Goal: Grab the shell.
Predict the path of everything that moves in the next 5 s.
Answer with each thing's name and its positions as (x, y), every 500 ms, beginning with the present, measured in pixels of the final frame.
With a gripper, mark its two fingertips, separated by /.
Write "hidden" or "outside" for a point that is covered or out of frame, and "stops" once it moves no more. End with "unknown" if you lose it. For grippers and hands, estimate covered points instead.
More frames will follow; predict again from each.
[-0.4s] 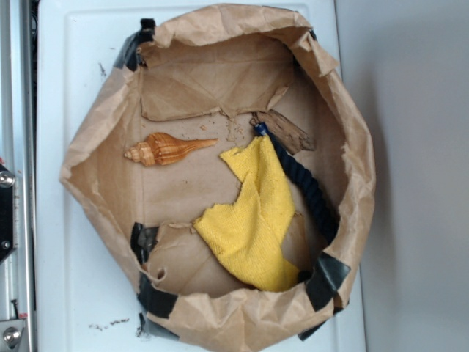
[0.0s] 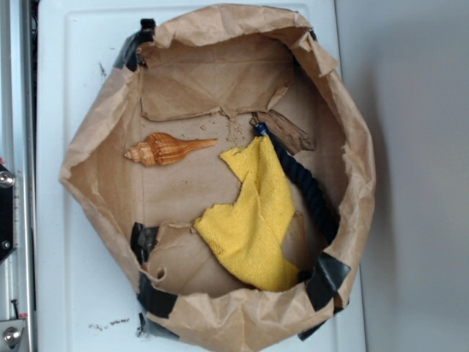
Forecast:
black robot gripper: outside outside (183, 128)/(180, 191) (161, 123)/(158, 187) (156, 114)/(152, 180) (179, 113)/(175, 176) (191, 117)/(187, 176) (175, 120)/(172, 175) (162, 123)/(161, 175) (162, 129)/(163, 166) (165, 128)/(166, 161)

